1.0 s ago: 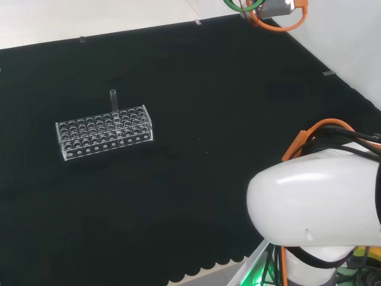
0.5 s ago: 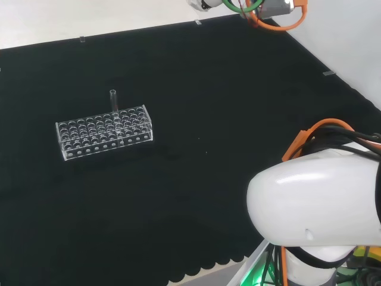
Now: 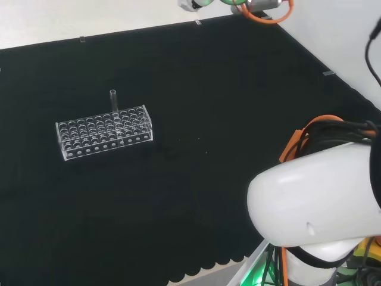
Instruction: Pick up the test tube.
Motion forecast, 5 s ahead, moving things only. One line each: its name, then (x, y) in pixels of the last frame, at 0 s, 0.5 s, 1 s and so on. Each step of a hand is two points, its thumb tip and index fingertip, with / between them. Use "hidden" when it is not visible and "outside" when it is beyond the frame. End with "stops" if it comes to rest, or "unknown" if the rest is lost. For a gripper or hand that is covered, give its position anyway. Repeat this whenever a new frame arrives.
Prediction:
white five-fingered robot hand: (182, 4)/(177, 0) (161, 14)/(155, 0) (144, 32)/(137, 11) (127, 50)/(120, 22) (122, 72)/(114, 49) (116, 82)/(108, 64) (112, 92)/(104, 77) (112, 100)/(106, 87) (112, 105)/(107, 93) stops

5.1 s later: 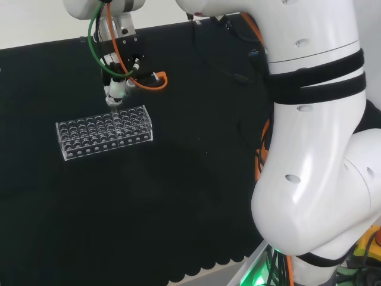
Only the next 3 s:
clear glass test tube: (116, 114) (116, 114) (116, 113) (115, 108) (115, 104) (114, 98) (113, 88)
white five-fingered robot hand: (111, 102)/(108, 92) (111, 104)/(109, 94) (114, 101)/(108, 92) (115, 97)/(108, 89) (115, 94)/(107, 85) (115, 89)/(107, 81) (115, 79)/(106, 70)

